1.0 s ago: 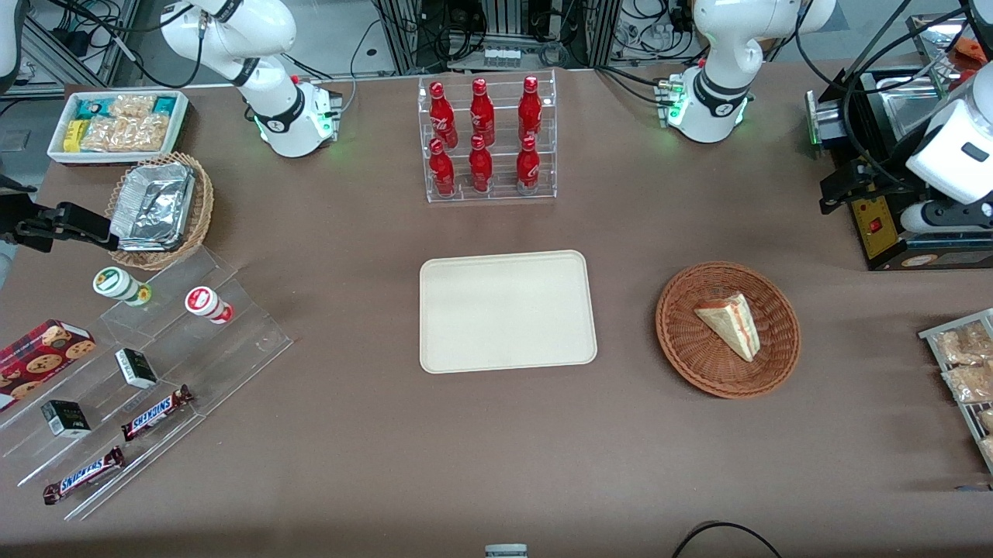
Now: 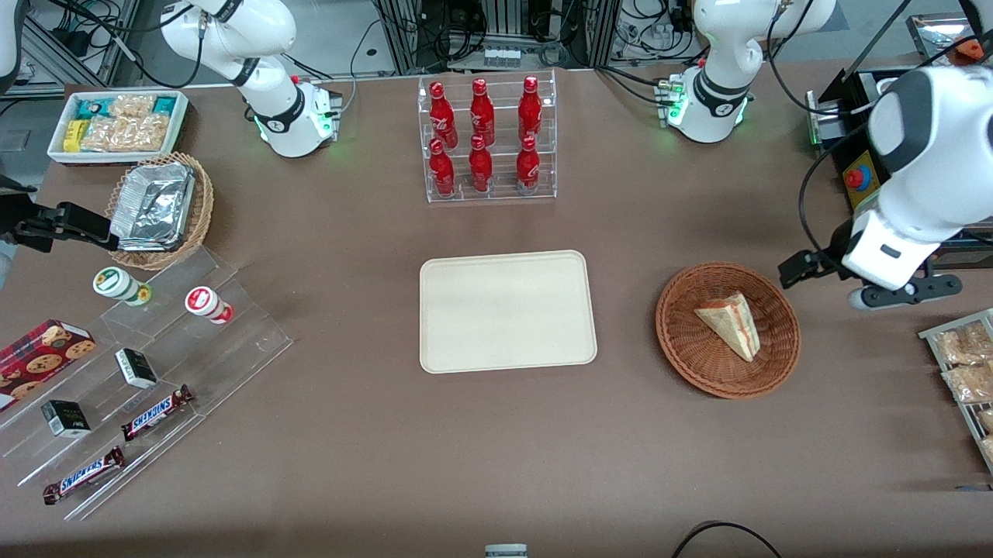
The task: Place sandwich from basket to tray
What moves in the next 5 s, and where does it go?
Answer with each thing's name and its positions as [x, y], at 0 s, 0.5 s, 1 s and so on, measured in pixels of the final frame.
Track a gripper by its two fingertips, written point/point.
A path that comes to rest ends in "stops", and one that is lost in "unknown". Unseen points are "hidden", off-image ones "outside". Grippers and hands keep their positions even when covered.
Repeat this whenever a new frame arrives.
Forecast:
triangular sandwich: [731, 324] [731, 324] [731, 324] [731, 324] [732, 324] [747, 322] [715, 314] [610, 316] [527, 321] [506, 319] [503, 316]
gripper: [786, 282]/[838, 274] [757, 307]/[793, 286] [731, 316]/[762, 293] [719, 316]/[750, 294] [717, 323]/[738, 308] [742, 312]/[751, 306] [709, 297]/[718, 293] [593, 294]/[602, 292] [517, 303]/[525, 302] [500, 306]/[508, 305] [497, 304]/[511, 303]

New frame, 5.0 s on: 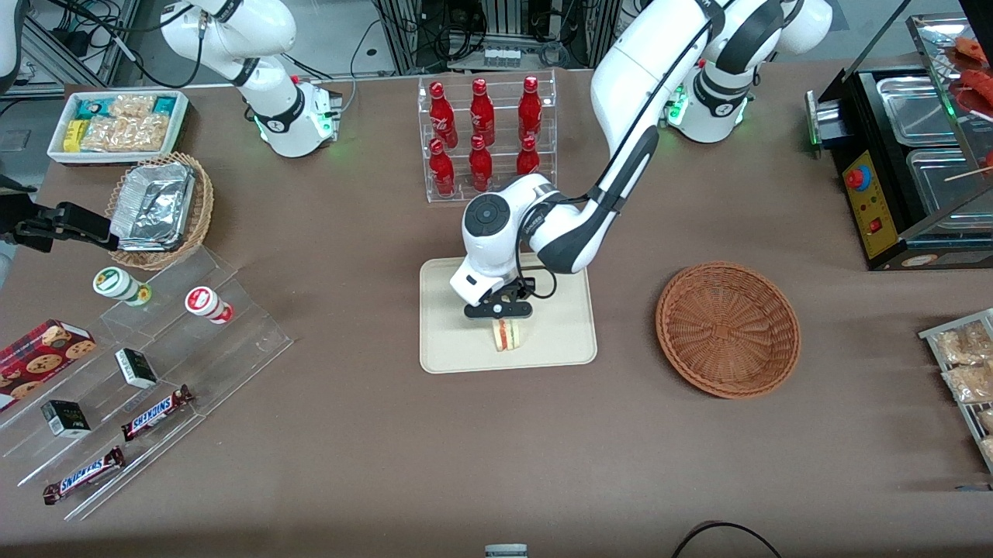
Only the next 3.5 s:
gripper: [496, 304]/[512, 303] [487, 302]/[530, 298] [559, 314]/[607, 296] [672, 309]/[724, 285] [783, 261]/[843, 243] [814, 218]/[878, 211] [835, 207]/[900, 206] [826, 218]/[890, 217]

